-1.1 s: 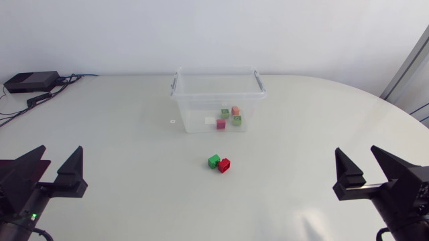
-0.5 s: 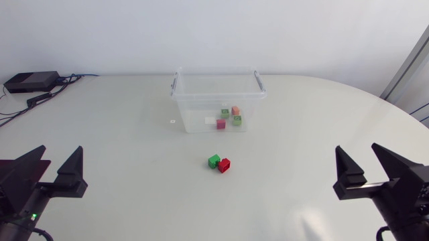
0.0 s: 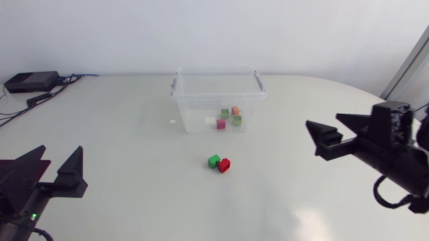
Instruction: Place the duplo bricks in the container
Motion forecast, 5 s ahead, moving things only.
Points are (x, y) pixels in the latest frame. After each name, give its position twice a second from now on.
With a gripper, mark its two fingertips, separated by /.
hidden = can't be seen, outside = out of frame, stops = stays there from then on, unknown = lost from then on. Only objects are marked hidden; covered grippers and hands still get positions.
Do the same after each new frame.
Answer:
red duplo brick: (224, 165) (224, 165) (224, 165) (224, 165) (224, 165) (224, 165) (224, 165) (224, 164) (223, 158) (222, 149) (221, 118)
robot's right gripper: (302, 126)/(333, 119) (245, 169)/(263, 152) (227, 188)/(240, 169) (217, 174)/(230, 157) (217, 177)/(228, 158) (216, 176)/(225, 157) (217, 178)/(223, 160) (218, 176)/(224, 158) (212, 172)/(215, 164) (218, 169)/(221, 160) (209, 121)/(214, 113)

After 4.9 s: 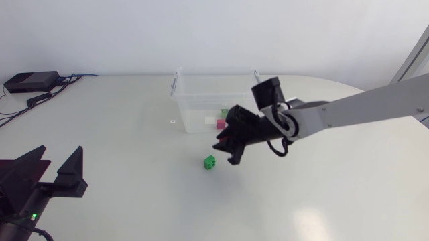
red duplo brick: (222, 141) (219, 71) hidden (225, 105) hidden hidden hidden (225, 105) stops
green duplo brick: (209, 162) (209, 162) (209, 162) (209, 162) (209, 162) hidden hidden hidden hidden (228, 124) (228, 124)
robot's right gripper: (213, 148)/(217, 140) (208, 75)/(215, 70) (206, 88)/(224, 73) (205, 154)/(226, 141) (200, 169)/(221, 156) (204, 163)/(215, 156) (209, 164)/(216, 160) (221, 85)/(230, 83) (216, 88)/(233, 84) (270, 53)/(298, 48) (326, 93)/(363, 89)

